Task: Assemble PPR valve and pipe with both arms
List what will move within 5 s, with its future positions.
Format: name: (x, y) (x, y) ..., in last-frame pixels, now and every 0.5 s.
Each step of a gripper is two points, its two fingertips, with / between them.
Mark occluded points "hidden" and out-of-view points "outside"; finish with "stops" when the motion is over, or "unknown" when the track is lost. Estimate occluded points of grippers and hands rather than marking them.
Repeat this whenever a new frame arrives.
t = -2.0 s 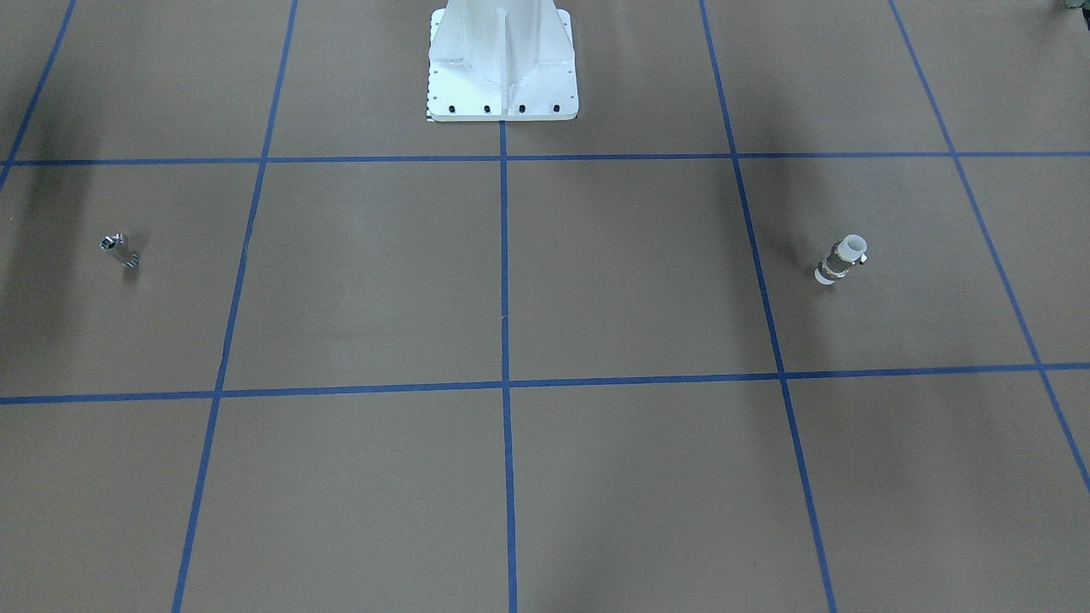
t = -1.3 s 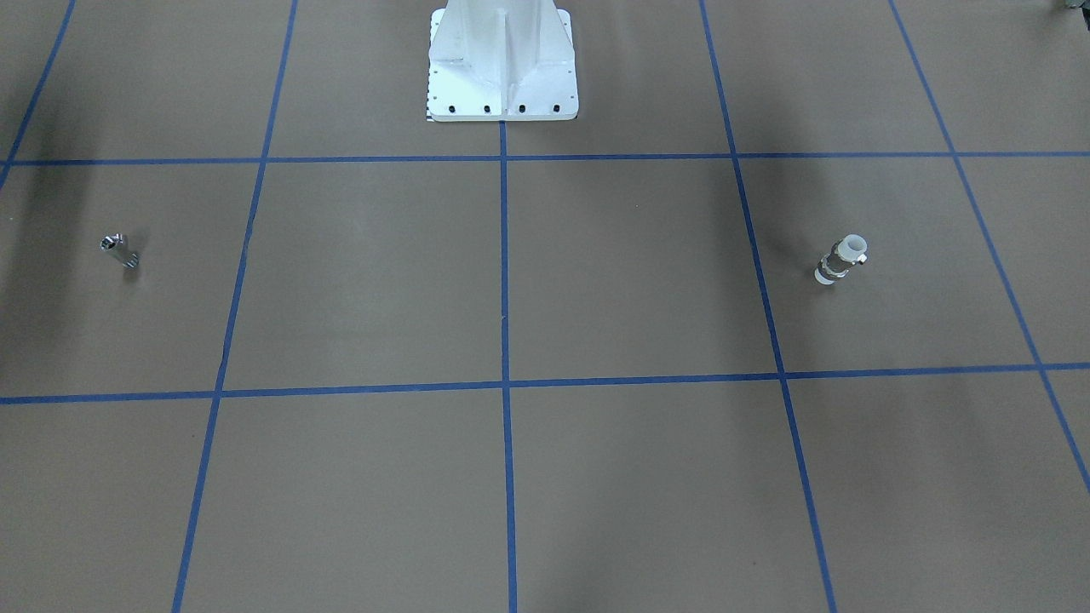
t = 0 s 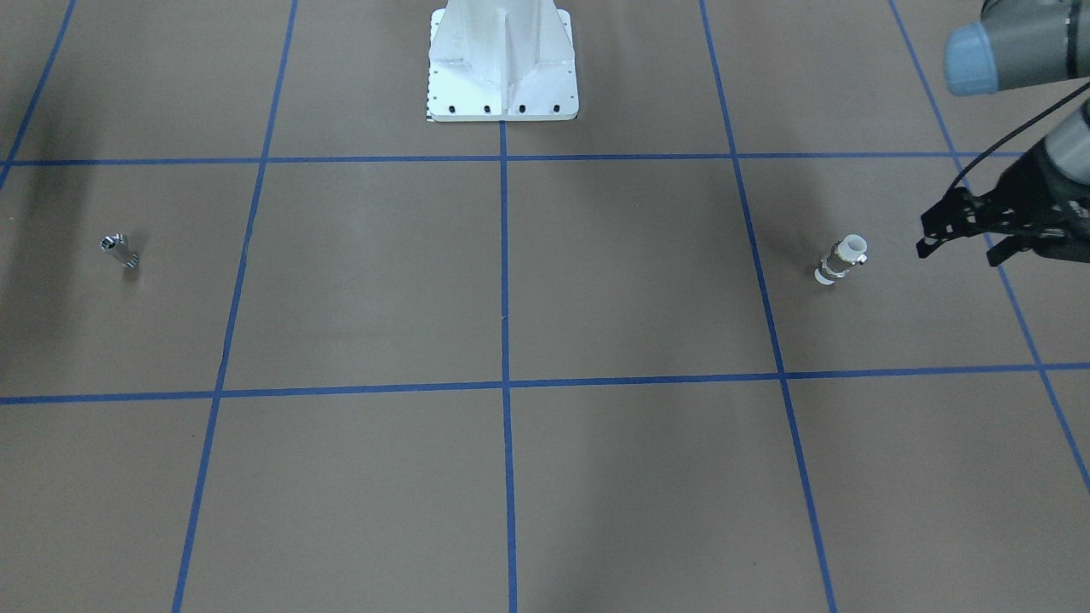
white PPR valve: (841, 259) (841, 259) (841, 259) (841, 259) (841, 259) (841, 259) (841, 259) (831, 254) (796, 252) (705, 261) (616, 273)
robot's left gripper: (984, 261)/(919, 253) (892, 255)/(830, 247) (879, 251)/(820, 243) (881, 254)/(823, 247) (878, 255)/(820, 248) (872, 254)/(814, 247) (866, 255)/(815, 249) (847, 251)/(819, 247) (816, 246)/(788, 242) (718, 254)/(689, 250) (602, 266)/(573, 265)

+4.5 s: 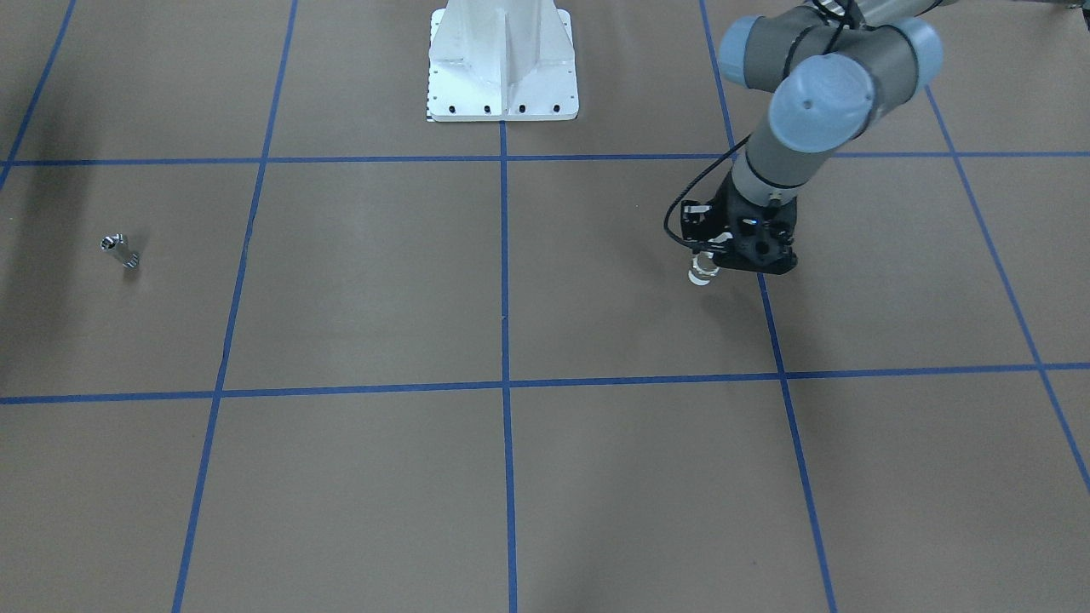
white PPR valve: (708, 261) (620, 273) (531, 285) (503, 286) stops
robot's left gripper: (723, 253)/(694, 249) (606, 266)/(577, 264) (531, 276)/(501, 276) (515, 277)/(486, 277) (518, 277)/(486, 277) (528, 272)/(473, 273) (555, 250)/(486, 248) (691, 222)/(623, 209) (846, 219)/(777, 198) (977, 202)/(900, 181) (1019, 193)/(942, 171)

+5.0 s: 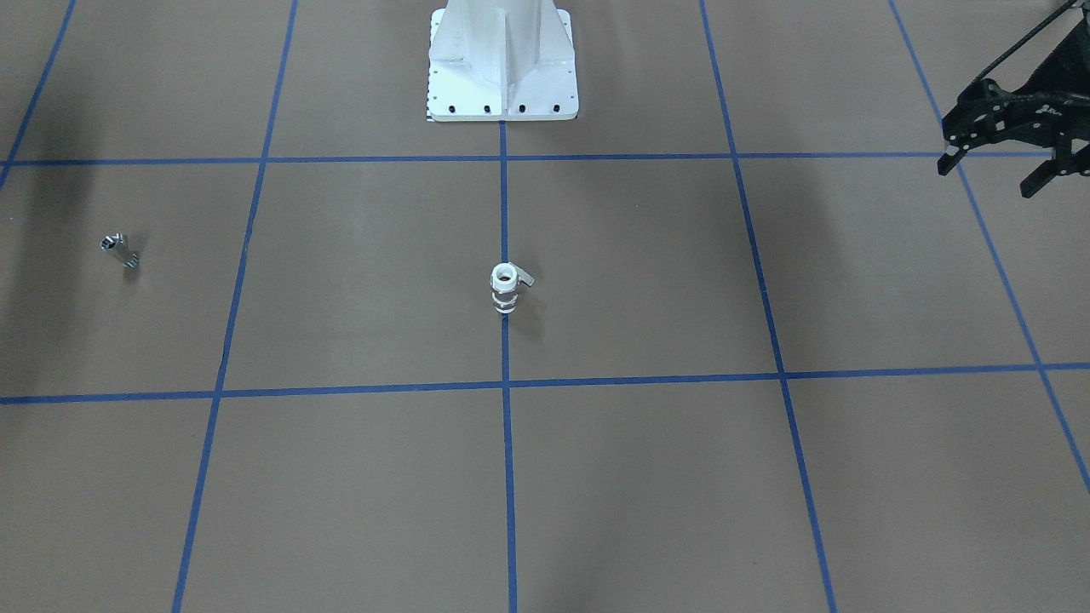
small metal pipe fitting: (119, 250) (119, 250) (119, 250) (119, 250) (119, 250) (119, 250) (119, 250) (119, 250) (116, 250) (138, 257) (180, 260)
robot's left gripper: (1019, 192)/(942, 171) (1019, 189)/(944, 169) (1017, 191)/(942, 171) (1018, 190)/(942, 170) (1017, 192)/(942, 172) (1016, 192)/(941, 172) (1016, 192)/(941, 172) (1016, 192)/(940, 172) (1015, 192)/(940, 173) (1018, 192)/(943, 171) outside/(1027, 173)
robot's right gripper: outside outside (41, 253)/outside (121, 257)/(55, 260) (149, 251)/(94, 254) (139, 245)/(97, 247) (138, 246)/(106, 248) (131, 250)/(99, 251) (122, 252)/(100, 252) (127, 248)/(107, 249) (178, 263)/(157, 264)

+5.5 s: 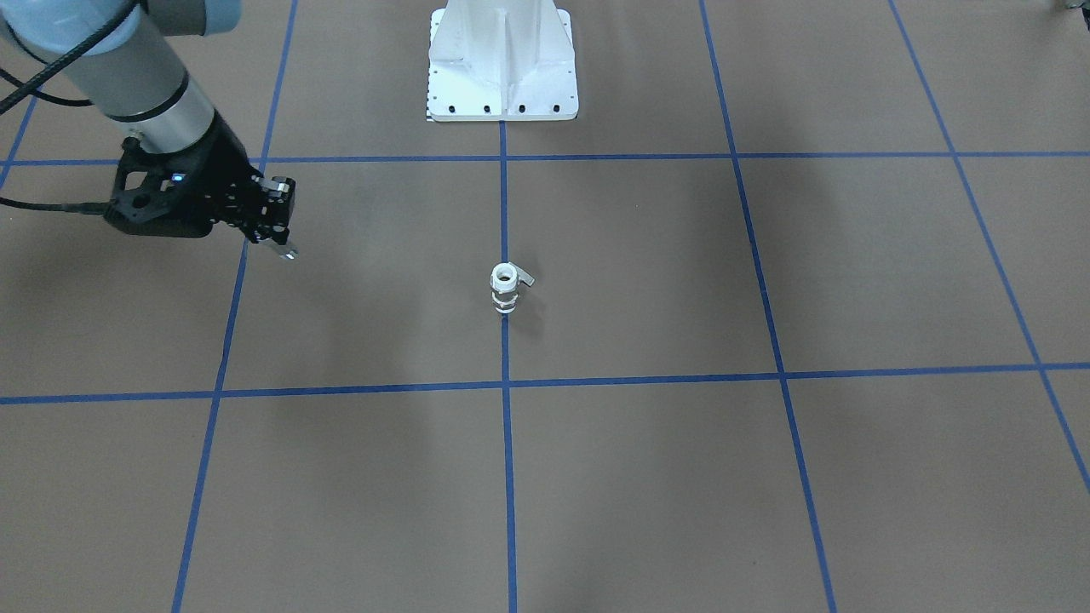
small metal pipe fitting: (278, 243) (397, 242) (459, 247) (482, 255) (504, 262) stops
robot's right gripper: (281, 242)/(259, 241) (414, 234)/(393, 232) (493, 249)/(472, 244) (512, 255)/(491, 249) (516, 259)/(496, 254) stops

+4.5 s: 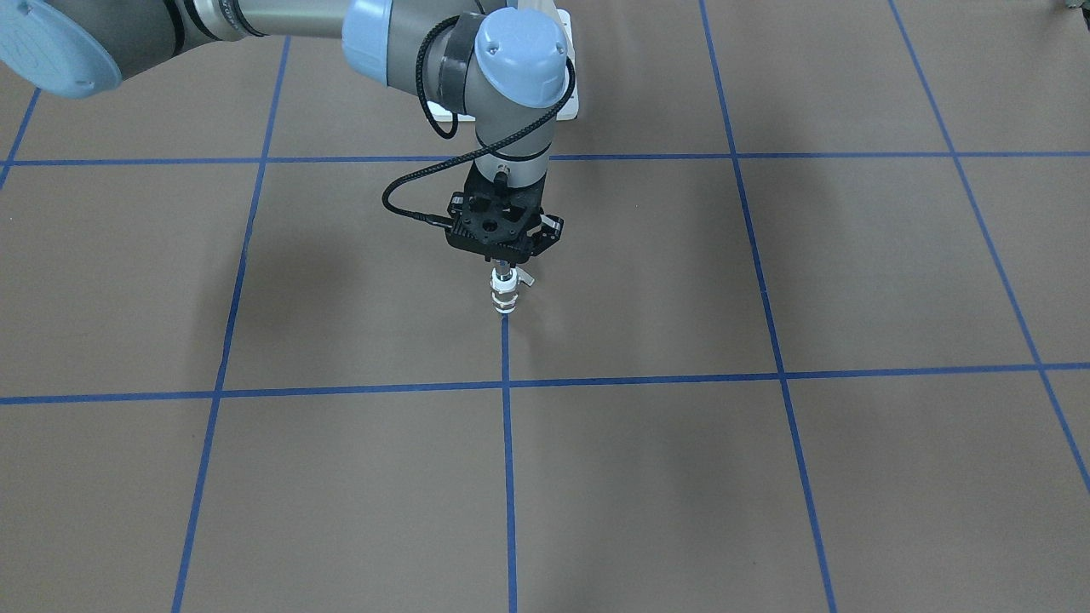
robot's right gripper: (513, 264)/(492, 259) (513, 264)/(492, 259) (511, 265)/(490, 259) (524, 267)/(476, 254) (527, 266)/(460, 250) (430, 260)/(354, 247) (246, 284)/(158, 280) (37, 292)/outside outside outside outside

